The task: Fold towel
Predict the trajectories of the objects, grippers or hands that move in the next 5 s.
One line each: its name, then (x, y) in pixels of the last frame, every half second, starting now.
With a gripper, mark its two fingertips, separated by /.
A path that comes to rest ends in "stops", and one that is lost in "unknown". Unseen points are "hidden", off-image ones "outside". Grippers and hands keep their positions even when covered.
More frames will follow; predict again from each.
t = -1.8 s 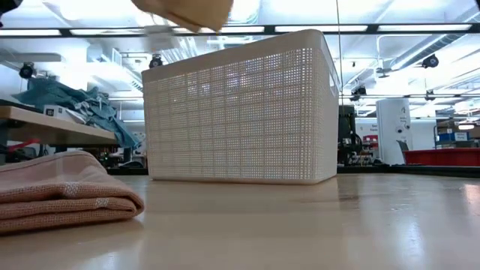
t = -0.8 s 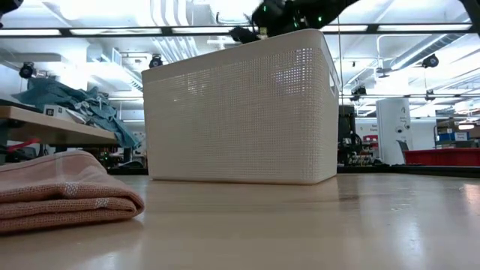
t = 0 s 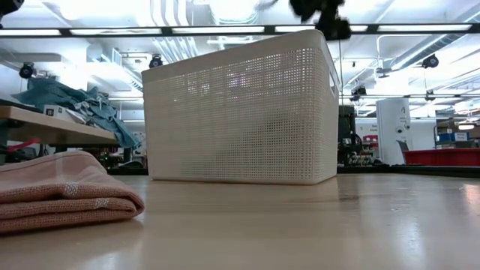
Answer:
pink folded towel: (61, 193) (68, 196) (77, 199) (104, 205) (106, 168) (100, 116) (93, 63) (176, 21) hidden hidden hidden
white perforated basket: (243, 111) (236, 111) (226, 112) (203, 112) stops
left gripper: outside outside (9, 172)/(6, 164) (35, 161)/(40, 148) outside outside outside outside outside outside outside
right gripper: (315, 51)/(331, 49) (292, 43)/(305, 40) (273, 36)/(282, 32) outside outside outside outside outside (199, 100)/(206, 103) (226, 92)/(242, 96) outside

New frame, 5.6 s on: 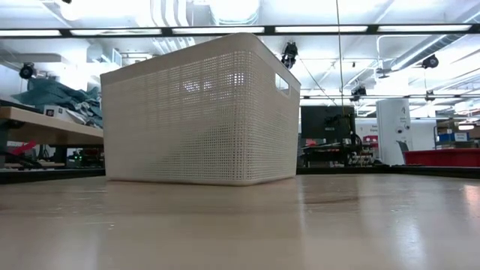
left gripper: outside outside (93, 9)/(88, 33) (96, 45)/(80, 79) (107, 96)/(82, 109) (110, 116)/(89, 118) (110, 125)/(95, 122) (109, 134)/(100, 125) stops
right gripper: outside outside (374, 11)/(390, 56) (383, 44)/(396, 85) (383, 69)/(400, 103) stops

